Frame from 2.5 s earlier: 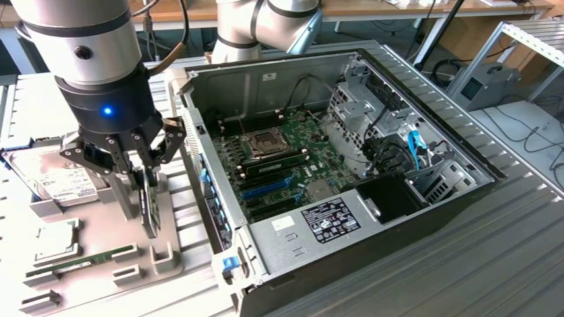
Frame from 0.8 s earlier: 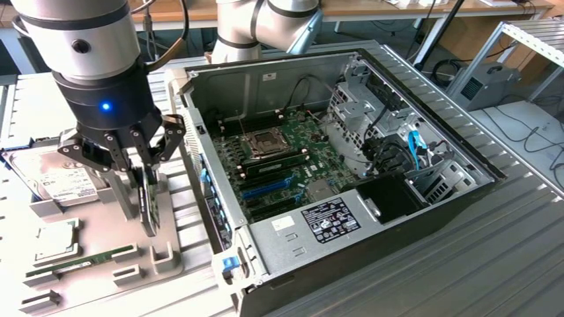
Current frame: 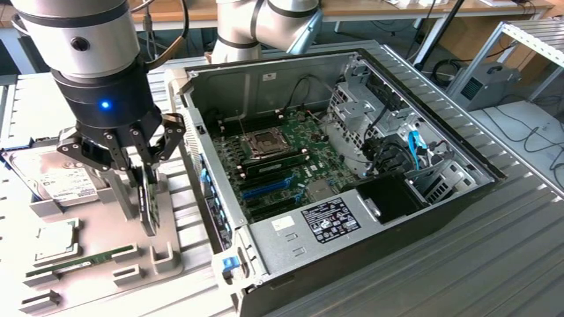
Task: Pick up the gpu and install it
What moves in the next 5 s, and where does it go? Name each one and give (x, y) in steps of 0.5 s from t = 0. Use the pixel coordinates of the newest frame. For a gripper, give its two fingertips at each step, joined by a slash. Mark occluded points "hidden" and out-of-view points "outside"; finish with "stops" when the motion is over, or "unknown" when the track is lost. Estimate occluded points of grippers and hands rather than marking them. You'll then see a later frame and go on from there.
graphics card: (149, 201) (148, 198) (147, 196) (146, 194) (145, 191) stops
gripper: (152, 179)/(139, 182) (151, 176)/(138, 178) (150, 172)/(136, 174) (149, 169)/(135, 172) stops

